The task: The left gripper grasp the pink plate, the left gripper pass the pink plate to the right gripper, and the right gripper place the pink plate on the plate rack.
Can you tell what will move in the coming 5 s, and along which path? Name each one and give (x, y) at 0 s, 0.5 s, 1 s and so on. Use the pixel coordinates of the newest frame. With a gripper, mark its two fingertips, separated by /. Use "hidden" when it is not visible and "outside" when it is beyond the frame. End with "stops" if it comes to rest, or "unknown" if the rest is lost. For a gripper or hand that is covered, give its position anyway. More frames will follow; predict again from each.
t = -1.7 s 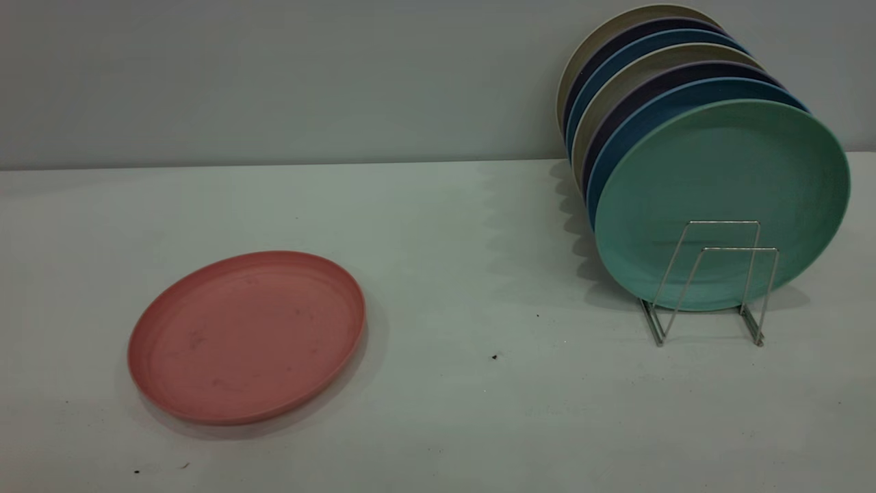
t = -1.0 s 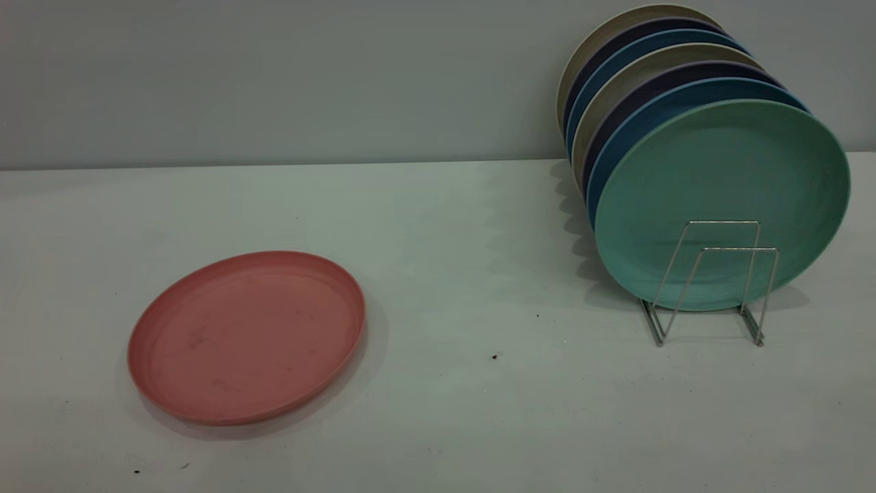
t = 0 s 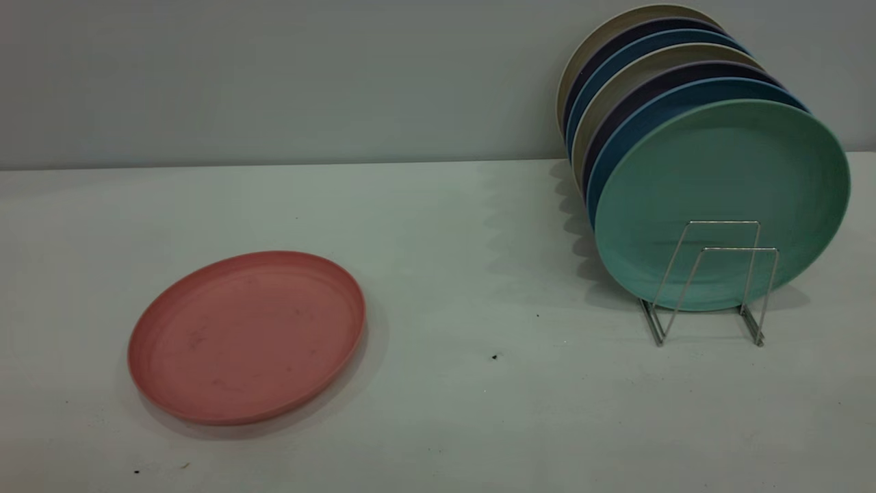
pink plate: (248, 337) (248, 337) (248, 337) (248, 337) (248, 337) (248, 337) (248, 334) (254, 318) (250, 289) (299, 250) (384, 226)
robot's left gripper: outside outside (22, 266)/(86, 239) (69, 343)/(119, 309) (90, 379)/(133, 342) (126, 376)/(160, 342) (143, 372)/(170, 341) (155, 359)/(156, 358) (157, 347)/(158, 346) (183, 245)/(184, 245) (289, 239)/(290, 238)
robot's right gripper: outside outside outside (846, 94)/outside (849, 80)/outside (851, 77)/outside (854, 69)/outside (851, 70)/outside (770, 130)/(807, 145) (681, 162)/(710, 183) (643, 168)/(670, 189)

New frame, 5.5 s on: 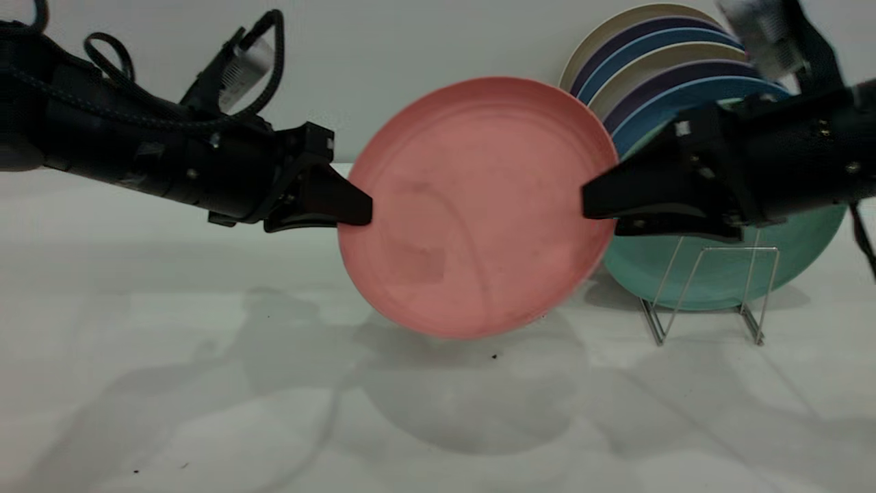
pink plate: (478, 208) (507, 202) (520, 201) (519, 214) (518, 261) (568, 267) (639, 222) (715, 162) (767, 131) (767, 113) (755, 100)
robot's left gripper: (365, 211)/(366, 210) (395, 209)/(396, 209) (397, 211)/(398, 210) (364, 248)/(403, 230) (267, 288)/(306, 266) (152, 236)/(194, 220) (100, 274)/(150, 265) (57, 293)/(112, 287) stops
robot's right gripper: (590, 199)/(615, 218) (570, 200)/(595, 215) (585, 208)/(593, 213) (586, 213)/(594, 216) (567, 236)/(572, 234) (615, 266)/(620, 261) (712, 165)/(715, 155) (774, 131)/(776, 119) (855, 61)/(855, 50) (834, 39)/(834, 29) (818, 28)/(817, 19)

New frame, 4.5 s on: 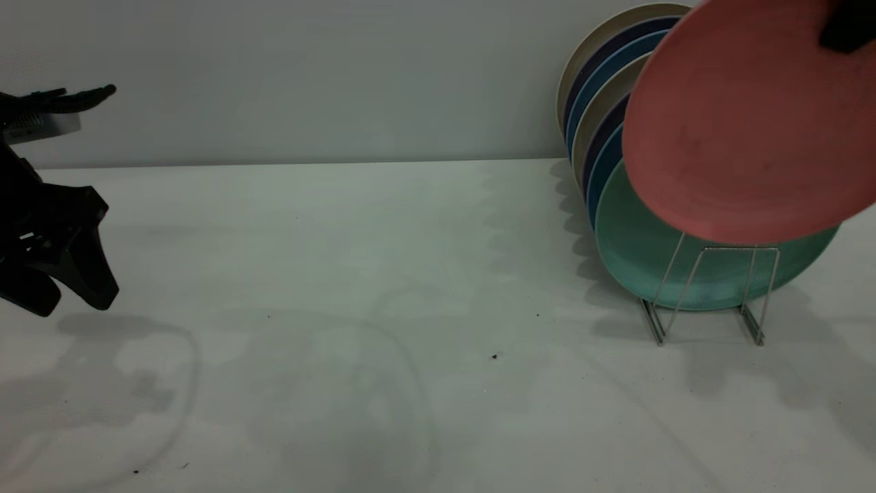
pink plate: (766, 112) (755, 99) (754, 125) (748, 159) (743, 196) (738, 233) stops
robot's left gripper: (57, 294)/(112, 288) (57, 294)/(112, 287) (57, 294)/(112, 288) (57, 294)/(112, 288) (57, 292)/(112, 286) (57, 291)/(112, 285) (35, 306)/(93, 301) outside/(25, 257) outside outside outside
robot's right gripper: (834, 37)/(834, 27) (817, 30)/(816, 20) (803, 71)/(802, 62) (788, 105)/(787, 96) (790, 130)/(788, 114) (794, 154)/(792, 133) (842, 89)/(867, 81) outside outside outside outside

